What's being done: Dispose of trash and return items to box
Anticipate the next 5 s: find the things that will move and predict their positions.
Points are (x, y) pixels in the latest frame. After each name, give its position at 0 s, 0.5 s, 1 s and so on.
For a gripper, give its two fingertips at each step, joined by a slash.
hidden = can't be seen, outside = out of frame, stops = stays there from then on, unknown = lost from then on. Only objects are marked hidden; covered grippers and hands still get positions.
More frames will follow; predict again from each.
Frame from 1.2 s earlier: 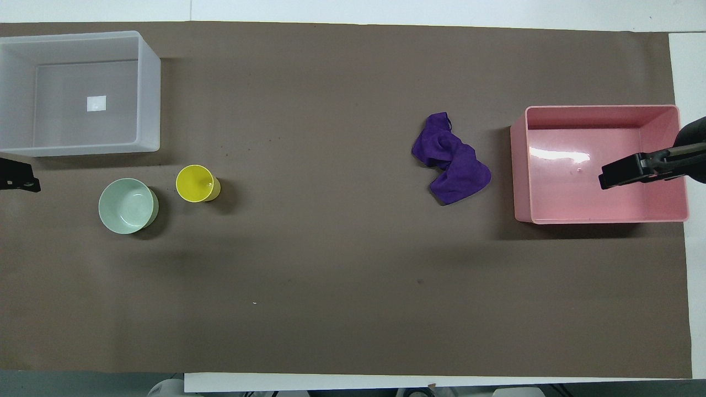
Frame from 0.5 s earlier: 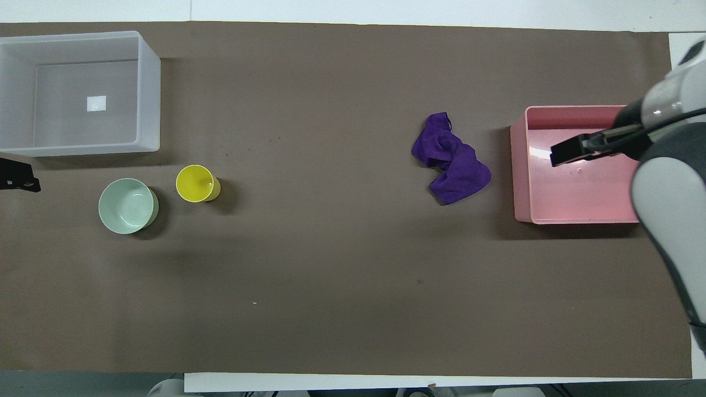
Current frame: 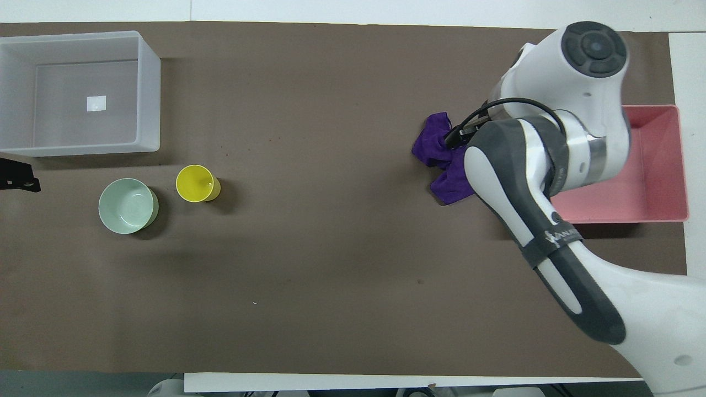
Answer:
purple cloth: (451, 161) (451, 161) (456, 158) (485, 147) (568, 145) (594, 160) (565, 171) stops
mint green bowl: (128, 206) (128, 206) (128, 206) (128, 206) (128, 206) (126, 198) (115, 165) (97, 118) (96, 95) (113, 106) (113, 106)
robot's left gripper: (31, 185)/outside (40, 178)/outside (100, 148)/(49, 157) (128, 165)/(82, 172) (117, 191)/(74, 200) (125, 203)/(108, 208) (83, 183)/(81, 183) (79, 129)/(78, 130) (80, 103)/(78, 104) (96, 109)/(85, 116) (98, 87)/(64, 106)
robot's right gripper: (495, 131)/(454, 144) (467, 149)/(432, 162) (455, 161)/(446, 164) (493, 143)/(489, 145) (600, 139)/(595, 140) (597, 163)/(593, 164) (579, 169)/(567, 170) (593, 157)/(552, 163) (609, 154)/(561, 163) (641, 178)/(587, 187) (647, 191)/(592, 200)

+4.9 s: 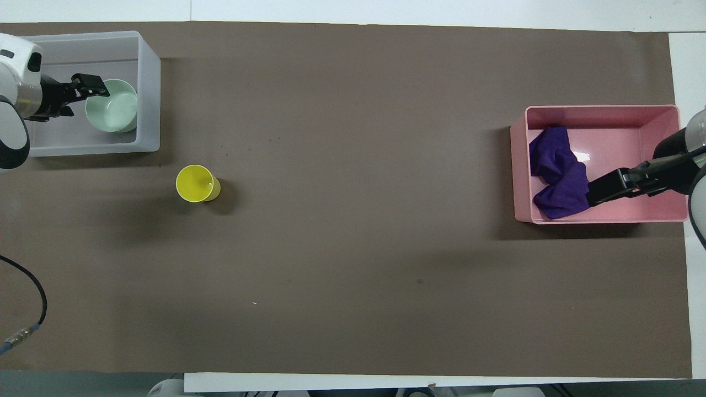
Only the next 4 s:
yellow cup: (197, 183) (197, 183) (197, 183) (192, 183) (160, 113) (91, 80) (105, 98) (106, 105) (106, 105)
robot's left gripper: (101, 90)/(67, 109) (135, 127)/(92, 139) (187, 186)/(150, 195) (177, 188)/(174, 189) (144, 121)/(143, 122) (68, 88)/(66, 89) (92, 107)/(86, 111) (82, 96)/(45, 120) (31, 136)/outside
robot's right gripper: (645, 190)/(591, 199) (651, 192)/(596, 200) (652, 191)/(597, 200) (652, 190)/(598, 200) (653, 188)/(598, 198) (653, 185)/(598, 195) stops

